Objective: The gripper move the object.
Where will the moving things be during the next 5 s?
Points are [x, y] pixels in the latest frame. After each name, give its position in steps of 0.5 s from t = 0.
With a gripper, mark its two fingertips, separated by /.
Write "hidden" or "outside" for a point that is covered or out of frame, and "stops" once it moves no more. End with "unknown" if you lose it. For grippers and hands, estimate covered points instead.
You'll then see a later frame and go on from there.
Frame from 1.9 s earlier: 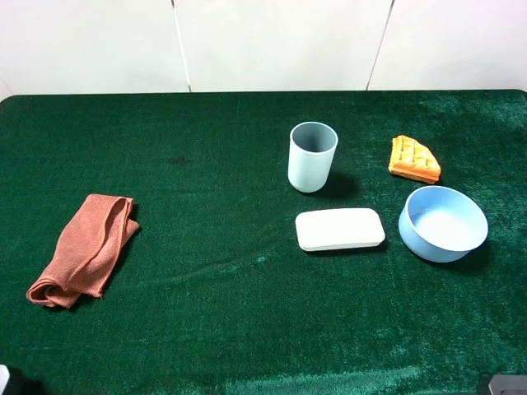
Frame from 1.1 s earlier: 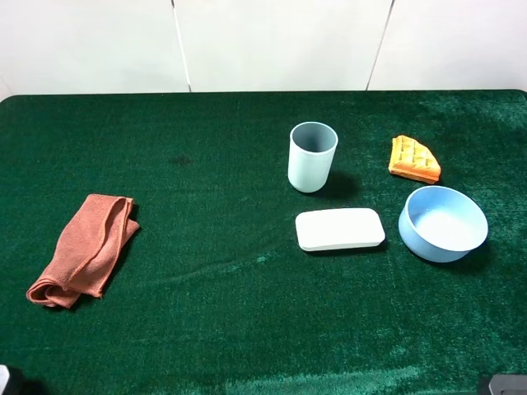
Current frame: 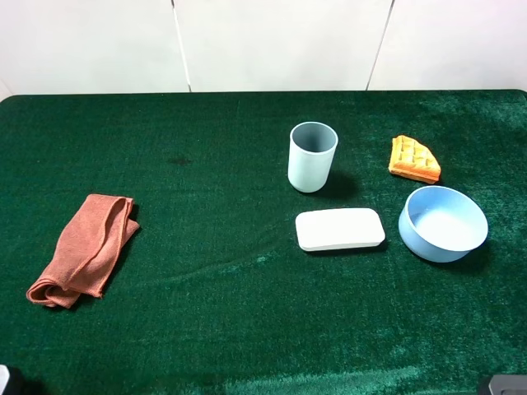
black robot gripper: outside [1, 134]/[3, 129] [89, 100]/[92, 95] [196, 89]/[198, 86] [244, 91]/[245, 88] [296, 105]/[298, 101] [294, 131]/[296, 128] [303, 147]/[304, 144] [315, 155]/[316, 152] [310, 169]/[311, 166] [308, 175]/[310, 171]

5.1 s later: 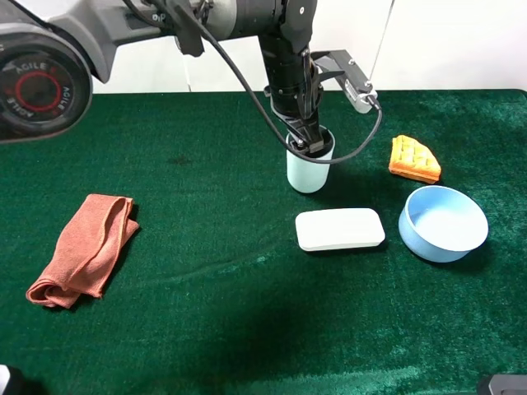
pale blue cup: [310, 159] [310, 158] [308, 157] [306, 153] [287, 129] [241, 111] [185, 118] [135, 136] [121, 153] [126, 152] [131, 153]
black robot gripper: [308, 175]/[310, 171] [314, 178]/[303, 168] [315, 177]/[300, 165] [313, 172]/[298, 161] [296, 146]/[278, 137] [252, 127]/[232, 120] [199, 134]/[178, 130] [152, 150]/[131, 151] [139, 164]/[118, 167] [143, 162]/[124, 167] [147, 162]/[129, 167]

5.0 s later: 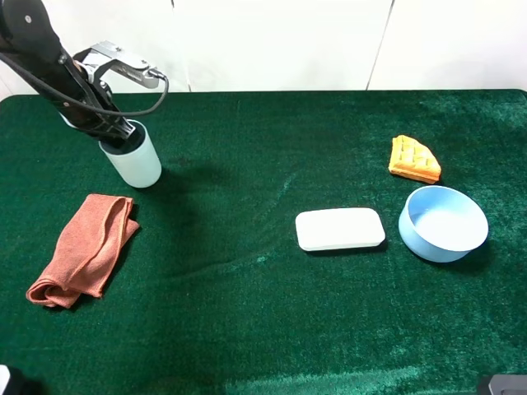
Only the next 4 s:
black robot gripper: [147, 162]/[128, 167] [143, 163]/[132, 165] [139, 165]/[136, 163] [131, 146]/[129, 143] outside outside outside outside outside

